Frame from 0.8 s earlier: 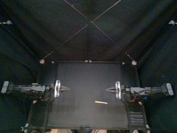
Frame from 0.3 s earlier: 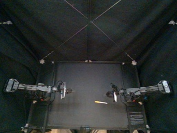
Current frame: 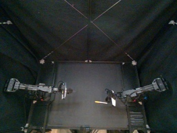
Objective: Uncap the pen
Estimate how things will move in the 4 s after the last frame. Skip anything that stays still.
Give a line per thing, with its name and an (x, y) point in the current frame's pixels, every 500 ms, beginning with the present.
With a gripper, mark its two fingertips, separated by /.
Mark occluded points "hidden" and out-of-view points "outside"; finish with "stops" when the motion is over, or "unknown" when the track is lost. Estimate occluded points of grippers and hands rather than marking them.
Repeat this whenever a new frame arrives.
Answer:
white pen with orange cap: (101, 102) (101, 102) (101, 102) (100, 102) (96, 98) (91, 91) (90, 91) stops
robot's left gripper: (74, 92)/(74, 92) (74, 92)/(74, 92) (74, 92)/(74, 92) (74, 92)/(74, 93) (74, 89)/(74, 92) (78, 87)/(77, 93) (82, 86)/(83, 92) (85, 87)/(86, 93) (85, 88)/(86, 91)
robot's right gripper: (107, 103)/(107, 103) (107, 107)/(107, 102) (106, 108)/(107, 102) (106, 106)/(106, 104) (99, 100)/(99, 97) (94, 94)/(94, 91) (93, 94)/(93, 91) stops

